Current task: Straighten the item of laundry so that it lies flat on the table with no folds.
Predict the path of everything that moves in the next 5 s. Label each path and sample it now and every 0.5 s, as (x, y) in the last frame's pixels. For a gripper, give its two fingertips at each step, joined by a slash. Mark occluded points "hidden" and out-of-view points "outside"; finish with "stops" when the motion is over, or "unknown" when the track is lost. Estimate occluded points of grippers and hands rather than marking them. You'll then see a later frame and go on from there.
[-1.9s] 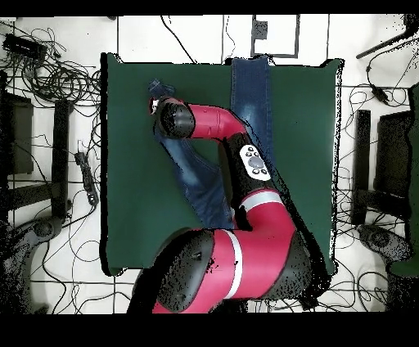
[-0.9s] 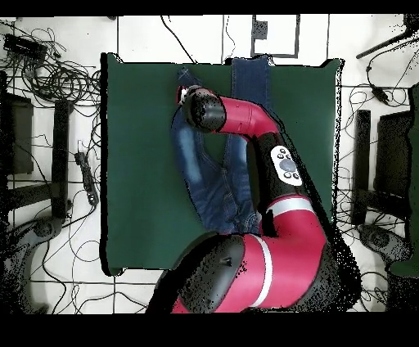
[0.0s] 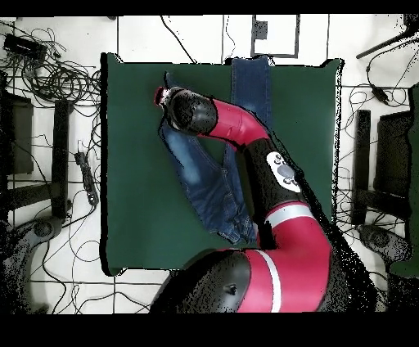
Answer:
blue jeans: (223, 153) (221, 154) (221, 155) (221, 155) (222, 155) (224, 153) (229, 149) (235, 146) stops
gripper: (171, 95)/(171, 95) (160, 98)/(160, 98) (157, 102)/(157, 102) (168, 107)/(168, 107) (173, 103)/(173, 103) (180, 99)/(180, 99) (207, 80)/(207, 80) (234, 76)/(234, 76) (236, 66)/(243, 69) (234, 63)/(244, 67) (234, 64)/(245, 65)

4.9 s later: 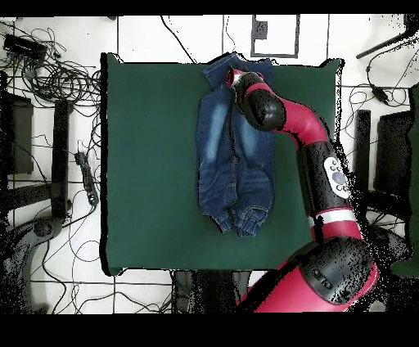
gripper: (233, 65)/(245, 66) (235, 56)/(248, 55) (239, 49)/(254, 47) (237, 62)/(252, 63) (239, 66)/(254, 67) (238, 69)/(253, 70) (225, 79)/(239, 79) (210, 68)/(224, 67) (221, 55)/(236, 55) (233, 62)/(247, 62) (226, 79)/(239, 79)

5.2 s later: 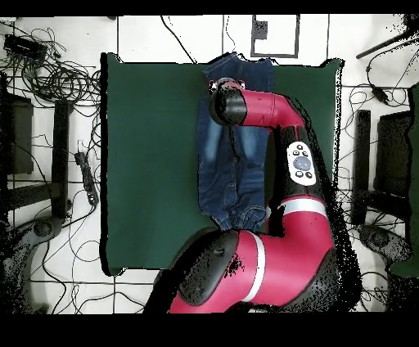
gripper: (224, 83)/(236, 83) (224, 83)/(237, 83) (224, 83)/(236, 83) (225, 80)/(238, 80) (226, 68)/(239, 67) (228, 65)/(241, 65) (225, 66)/(239, 66) (223, 71)/(236, 71) (222, 71)/(234, 71) (219, 67)/(232, 68) (213, 74)/(226, 74)

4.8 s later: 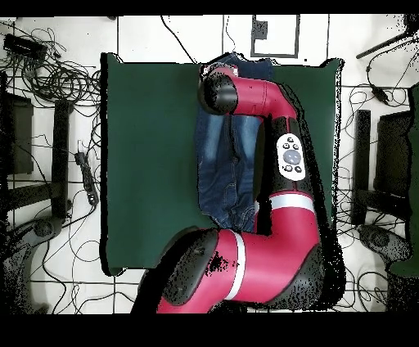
gripper: (216, 68)/(228, 68) (211, 78)/(223, 79) (209, 76)/(221, 77) (216, 77)/(216, 77) (215, 75)/(215, 75) (214, 69)/(214, 69) (211, 66)/(211, 66) (200, 63)/(200, 63) (185, 62)/(185, 62) (189, 56)/(189, 56) (206, 51)/(206, 51)

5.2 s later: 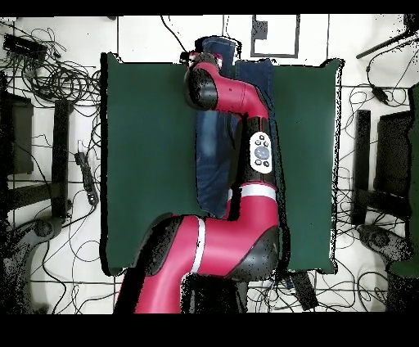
gripper: (210, 50)/(212, 50) (209, 44)/(222, 45) (209, 28)/(223, 30) (214, 36)/(229, 39) (239, 79)/(254, 81) (256, 99)/(272, 101) (263, 116)/(278, 117) (243, 148)/(258, 150) (236, 161)/(252, 162) (241, 149)/(256, 150) (232, 146)/(247, 149)

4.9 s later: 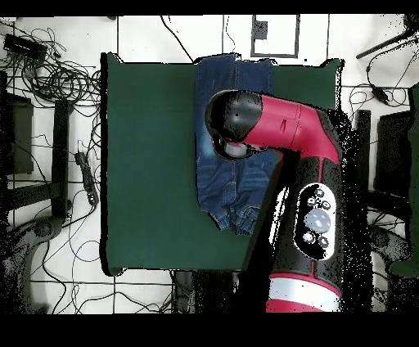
gripper: (234, 146)/(249, 149) (224, 147)/(239, 150) (217, 153)/(232, 156) (212, 165)/(226, 168) (202, 178)/(216, 180) (204, 190)/(218, 193) (225, 189)/(238, 191) (224, 200)/(237, 202) (218, 212)/(232, 215) (218, 205)/(232, 208) (216, 201)/(229, 205)

